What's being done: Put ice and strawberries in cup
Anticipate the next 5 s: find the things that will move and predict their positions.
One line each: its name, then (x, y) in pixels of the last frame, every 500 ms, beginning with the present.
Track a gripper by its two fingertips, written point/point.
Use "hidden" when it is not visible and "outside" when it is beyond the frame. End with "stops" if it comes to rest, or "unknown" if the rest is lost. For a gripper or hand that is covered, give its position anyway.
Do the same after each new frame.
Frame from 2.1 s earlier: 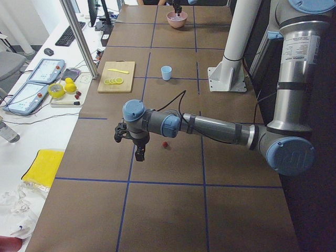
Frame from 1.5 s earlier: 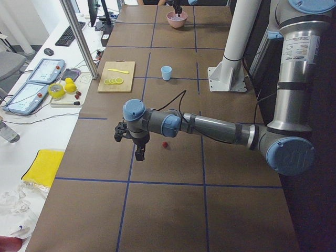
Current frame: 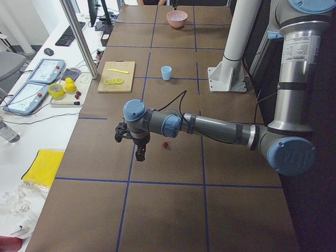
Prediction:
clear ice cube: hidden hidden (162, 32) (165, 48) hidden hidden hidden hidden hidden hidden hidden
robot's left gripper: (143, 160)/(147, 143) (144, 161)/(148, 144) (144, 161)/(148, 145) (145, 162)/(148, 146) (145, 162)/(148, 146) (145, 162)/(148, 146) (145, 163)/(148, 146) (144, 162)/(148, 146) (148, 155)/(151, 140) (157, 151)/(157, 137) (163, 147)/(163, 134)
robot's right gripper: (175, 9)/(173, 8) (164, 8)/(163, 6) (161, 27)/(160, 25) (163, 49)/(163, 47) (165, 63)/(165, 61) (166, 68)/(166, 66) (166, 69)/(165, 67) (166, 69)/(164, 62) (159, 49)/(158, 42) (154, 26)/(152, 20) (155, 15)/(152, 10)

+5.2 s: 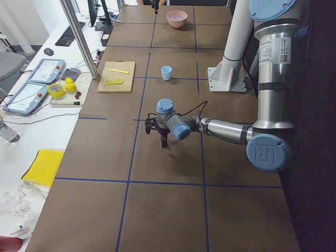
robot's left gripper: (164, 147)/(164, 134) (165, 148)/(164, 136) (165, 148)/(165, 140) (165, 145)/(165, 141) (163, 127)/(163, 124) (159, 96)/(159, 93) (162, 80)/(162, 77) (167, 70)/(166, 67) (166, 67)/(166, 65) (167, 68)/(166, 66) (166, 70)/(164, 62)
robot's right gripper: (155, 13)/(152, 7) (156, 12)/(153, 6) (156, 12)/(153, 6) (156, 12)/(153, 6) (156, 8)/(154, 3) (160, 3)/outside outside stops

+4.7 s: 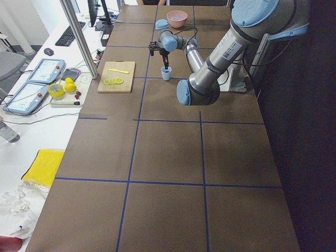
robot's left gripper: (166, 69)/(165, 65) (166, 71)/(164, 63) (161, 79)/(161, 71) (153, 89)/(157, 79) (141, 112)/(146, 100) (132, 152)/(139, 136) (136, 185)/(142, 166) (142, 188)/(146, 169) stops

